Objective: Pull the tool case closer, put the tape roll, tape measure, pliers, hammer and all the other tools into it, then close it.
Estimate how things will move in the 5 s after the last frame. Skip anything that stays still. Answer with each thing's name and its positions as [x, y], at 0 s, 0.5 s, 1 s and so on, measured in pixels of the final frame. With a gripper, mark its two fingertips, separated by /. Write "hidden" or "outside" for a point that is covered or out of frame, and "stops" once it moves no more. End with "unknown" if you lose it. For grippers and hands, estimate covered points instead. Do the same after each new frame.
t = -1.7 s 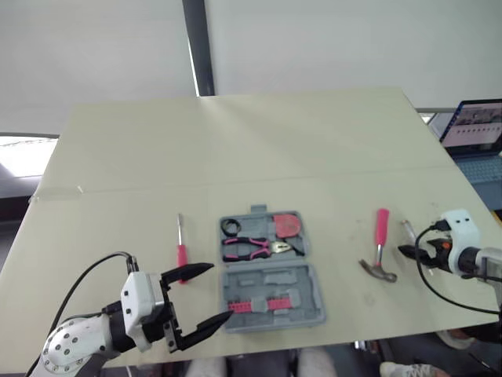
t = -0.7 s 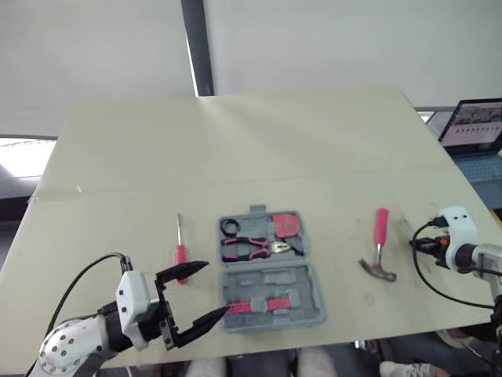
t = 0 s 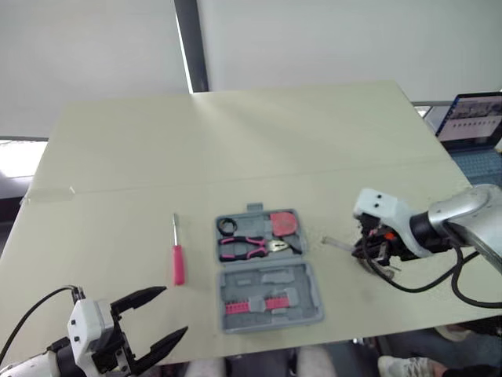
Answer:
clear voltage tester screwdriver: [358, 251] [297, 260] [269, 267] [258, 274] [249, 277] [248, 277] [248, 277] [248, 277] [248, 276] [248, 276] [249, 266]
grey tool case: [267, 270] [265, 270] [263, 271] [262, 271] [262, 271] [262, 271] [262, 271] [262, 271] [261, 270] [261, 269] [258, 261]
left gripper: [167, 287]/[188, 327] [162, 295]/[185, 334] [161, 297]/[186, 336] [163, 296]/[188, 335] [166, 296]/[191, 334] [168, 298]/[194, 335] [171, 298]/[197, 337] [168, 301]/[194, 339] [164, 303]/[190, 340] stops
right gripper: [351, 254]/[355, 248] [292, 261]/[294, 256] [266, 268]/[267, 263] [257, 274]/[257, 270] [247, 277]/[248, 273] [246, 279]/[247, 274] [246, 279]/[247, 274] [247, 278]/[248, 274] [247, 278]/[248, 273] [248, 277]/[249, 273] [249, 279]/[251, 257]

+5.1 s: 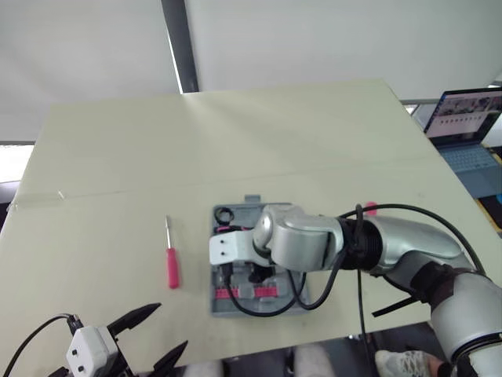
left gripper: [162, 304]/[188, 340] [168, 295]/[195, 332] [170, 289]/[197, 324] [171, 289]/[197, 325] [171, 290]/[198, 326] [171, 292]/[198, 327] stops
right gripper: [249, 279]/[251, 254] [258, 267]/[260, 250] [254, 257]/[256, 254] [250, 260]/[252, 256] [251, 261]/[252, 257] [252, 265]/[253, 261] [253, 266]/[254, 262] [252, 265]/[253, 261] [249, 264]/[251, 260] stops

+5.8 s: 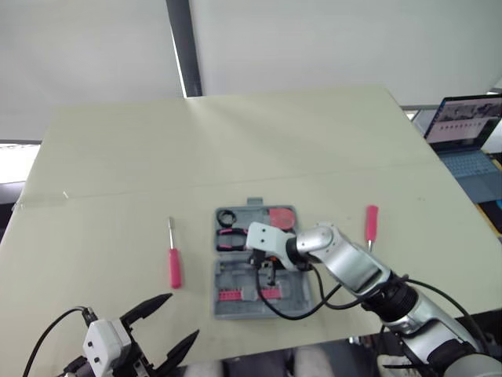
left gripper: [173, 294]/[199, 329] [172, 295]/[198, 330] [170, 295]/[196, 330] [167, 292]/[194, 326] [164, 288]/[190, 322] [158, 289]/[183, 323] [140, 304]/[164, 342] [140, 305]/[164, 346] [172, 279]/[193, 321] [208, 264]/[219, 313] [214, 265]/[226, 312]
right gripper: [248, 263]/[249, 259] [247, 265]/[249, 262] [248, 269]/[249, 265] [248, 263]/[251, 257] [248, 254]/[253, 247] [297, 288]/[303, 261] [338, 316]/[345, 278] [343, 316]/[350, 280] [345, 298]/[359, 269] [370, 258]/[395, 248] [371, 253]/[386, 248]

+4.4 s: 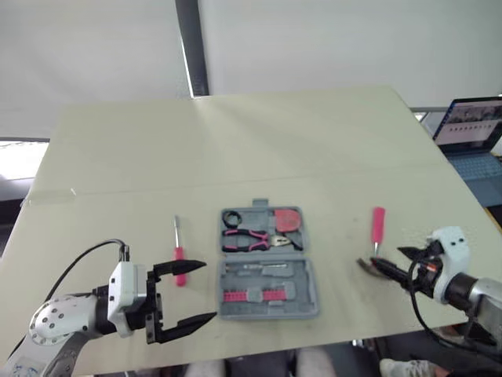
pink-handled hammer: [376, 245] [376, 245] [376, 244] [376, 245] [376, 246] [376, 247] [375, 247] [331, 250] [290, 258] [270, 273] [264, 277]
left gripper: [207, 264]/[217, 313] [213, 265]/[225, 312] [217, 265]/[231, 312] [217, 265]/[232, 312] [217, 265]/[231, 312] [215, 265]/[230, 311] [216, 265]/[231, 311] [198, 272]/[215, 316] [182, 278]/[201, 320] [174, 282]/[195, 322] [170, 288]/[193, 329]
right gripper: [370, 259]/[397, 248] [371, 254]/[388, 248] [371, 251]/[381, 249] [368, 257]/[378, 255] [366, 262]/[376, 260] [369, 261]/[376, 259] [368, 258]/[375, 256] [339, 261]/[344, 257] [311, 267]/[313, 261] [292, 275]/[293, 270] [285, 277]/[285, 272]

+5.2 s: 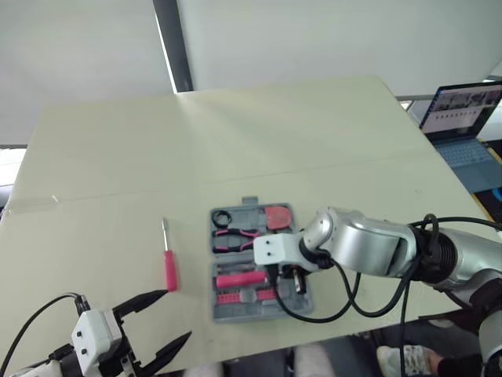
left gripper: [169, 291]/[192, 331] [170, 291]/[194, 332] [172, 291]/[196, 332] [174, 290]/[198, 330] [174, 289]/[199, 329] [175, 289]/[200, 327] [178, 287]/[202, 326] [182, 284]/[206, 324] [185, 282]/[209, 322] [187, 280]/[211, 321] [187, 279]/[211, 319]
right gripper: [283, 278]/[283, 273] [281, 278]/[281, 273] [278, 282]/[278, 273] [278, 288]/[277, 268] [270, 282]/[269, 268] [261, 277]/[262, 269] [256, 274]/[258, 270] [257, 276]/[259, 272] stops

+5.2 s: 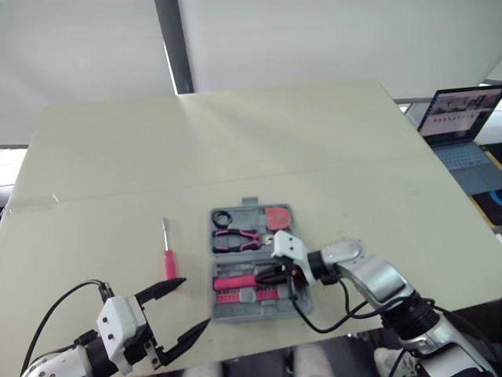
clear voltage tester screwdriver: [248, 266] [248, 266] [247, 269] [246, 272] [250, 270] [250, 268] [254, 268] [257, 267] [261, 267] [265, 266] [268, 265]
pink-handled hammer: [259, 281] [259, 281] [257, 283] [256, 285] [260, 283] [260, 282] [263, 282] [266, 281] [269, 281] [273, 281] [276, 280]
grey tool case: [257, 262] [257, 264] [256, 266] [256, 268] [260, 267] [260, 265] [263, 264] [267, 264] [271, 264] [275, 264] [279, 263]
left gripper: [187, 279]/[211, 318] [190, 272]/[215, 311] [194, 268]/[219, 307] [194, 268]/[218, 308] [192, 266]/[216, 302] [179, 264]/[205, 293] [174, 268]/[200, 297] [170, 273]/[196, 302] [166, 279]/[192, 309] [158, 291]/[185, 320] [150, 302]/[178, 332]
right gripper: [254, 280]/[256, 276] [254, 280]/[256, 276] [253, 282]/[255, 279] [252, 286]/[253, 282] [265, 283]/[267, 277] [308, 278]/[315, 261] [322, 281]/[332, 262] [334, 285]/[347, 265] [345, 289]/[362, 268] [354, 296]/[368, 271] [363, 303]/[375, 275]

